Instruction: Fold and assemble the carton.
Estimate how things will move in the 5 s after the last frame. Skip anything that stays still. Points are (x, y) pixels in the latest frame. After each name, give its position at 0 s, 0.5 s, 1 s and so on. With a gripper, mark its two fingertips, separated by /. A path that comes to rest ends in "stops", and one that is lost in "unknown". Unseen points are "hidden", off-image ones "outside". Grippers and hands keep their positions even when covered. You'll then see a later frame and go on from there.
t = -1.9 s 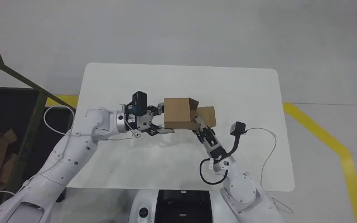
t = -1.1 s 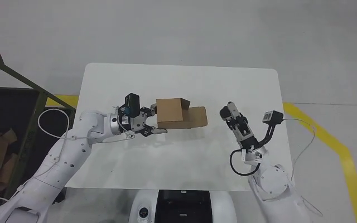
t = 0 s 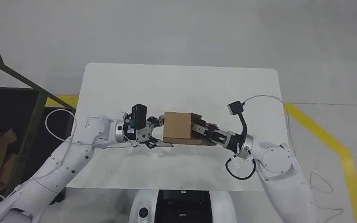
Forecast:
brown cardboard carton: (184, 129) (185, 132) (186, 135) (187, 136) (186, 137) (186, 137) (187, 137) (188, 138) stops
robot's left gripper: (173, 119)/(172, 147) (174, 122)/(173, 150) (177, 124)/(174, 153) (178, 124)/(175, 154) (177, 123)/(174, 153) (178, 124)/(174, 154) (176, 123)/(174, 152) (178, 125)/(175, 153) (176, 114)/(171, 157) (161, 102)/(160, 145) (169, 109)/(166, 152)
robot's right gripper: (191, 126)/(191, 126) (188, 132)/(188, 132) (178, 135)/(178, 135) (173, 137)/(173, 137) (177, 136)/(177, 136) (165, 140)/(165, 140) (175, 136)/(175, 136) (172, 137)/(172, 137) (173, 135)/(173, 135) (175, 135)/(175, 135) (173, 137)/(173, 137)

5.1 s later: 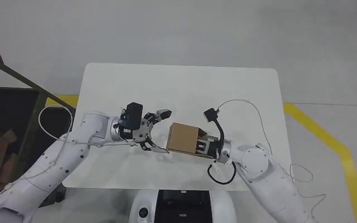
brown cardboard carton: (188, 140) (185, 139) (184, 140) (184, 140) (184, 138) (184, 136) (184, 134) (181, 136) (182, 137) (183, 134) (185, 130)
robot's left gripper: (171, 112)/(168, 155) (175, 117)/(169, 160) (177, 123)/(172, 157) (176, 123)/(172, 154) (171, 120)/(169, 149) (171, 121)/(169, 149) (168, 113)/(165, 154) (171, 114)/(167, 156) (175, 122)/(172, 150) (173, 121)/(171, 147) (166, 122)/(165, 138)
robot's right gripper: (171, 138)/(171, 138) (168, 138)/(168, 138) (166, 139)/(166, 139) (166, 137)/(168, 136) (169, 132)/(174, 131) (167, 134)/(168, 133) (168, 133)/(168, 133) (166, 135)/(166, 135) (166, 136)/(166, 136) (167, 133)/(170, 132) (177, 128)/(180, 128)

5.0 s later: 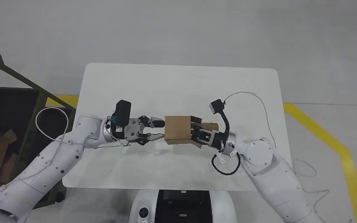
brown cardboard carton: (185, 130) (179, 130) (174, 130) (171, 126) (168, 131) (166, 136) (166, 138) (170, 138) (168, 134) (162, 130) (161, 125)
robot's left gripper: (166, 122)/(165, 138) (160, 115)/(160, 135) (154, 104)/(153, 145) (139, 98)/(141, 135) (148, 107)/(146, 146) (155, 111)/(149, 152) (161, 114)/(152, 155) (164, 122)/(159, 147) (162, 119)/(157, 143) (155, 116)/(151, 140) (142, 110)/(141, 132)
robot's right gripper: (177, 128)/(180, 128) (174, 128)/(174, 128) (172, 128)/(172, 128) (171, 125)/(171, 125) (168, 131)/(168, 131) (167, 136)/(167, 136) (165, 138)/(165, 138) (166, 137)/(166, 137) (168, 133)/(168, 133) (173, 127)/(173, 127) (188, 117)/(188, 117)

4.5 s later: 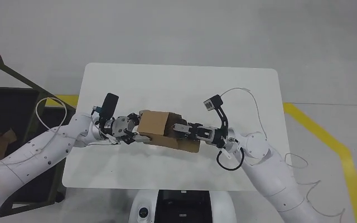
brown cardboard carton: (162, 130) (161, 125) (160, 120) (162, 121) (166, 128) (166, 129) (167, 133) (167, 133) (166, 130) (165, 128) (166, 131)
robot's left gripper: (155, 116)/(151, 140) (142, 110)/(141, 132) (143, 103)/(145, 126) (153, 109)/(153, 133) (158, 116)/(157, 141) (157, 115)/(156, 140) (159, 119)/(157, 144) (159, 118)/(158, 143) (158, 117)/(157, 142) (153, 112)/(153, 137) (160, 118)/(159, 144)
robot's right gripper: (173, 127)/(173, 127) (188, 117)/(188, 117) (175, 133)/(175, 133) (175, 130)/(175, 130) (170, 131)/(170, 131) (179, 126)/(179, 126) (187, 113)/(187, 113) (177, 126)/(177, 125) (185, 117)/(185, 117) (205, 124)/(205, 124) (190, 129)/(190, 129)

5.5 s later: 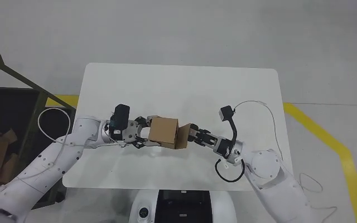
brown cardboard carton: (168, 133) (166, 133) (165, 133) (165, 132) (165, 132) (165, 133) (165, 134) (170, 133) (174, 132) (178, 131) (177, 130)
robot's left gripper: (162, 120)/(161, 145) (161, 120)/(160, 145) (160, 121)/(159, 145) (160, 120)/(160, 144) (161, 120)/(160, 144) (161, 121)/(161, 146) (162, 121)/(161, 146) (160, 121)/(160, 145) (168, 119)/(169, 139) (174, 121)/(175, 141) (165, 109)/(168, 141)
robot's right gripper: (184, 129)/(184, 129) (184, 130)/(184, 131) (182, 132)/(182, 133) (180, 134)/(180, 135) (178, 134)/(179, 135) (177, 134)/(177, 135) (176, 132)/(178, 135) (191, 121)/(190, 126) (203, 125)/(200, 127) (211, 130)/(207, 132) (207, 132)/(204, 133)

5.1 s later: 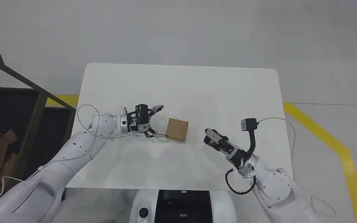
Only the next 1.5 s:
robot's left gripper: (163, 106)/(166, 139) (137, 96)/(145, 132) (116, 94)/(129, 128) (110, 88)/(125, 122)
robot's right gripper: (206, 131)/(205, 133) (206, 127)/(211, 126) (219, 116)/(238, 104) (228, 118)/(254, 101)

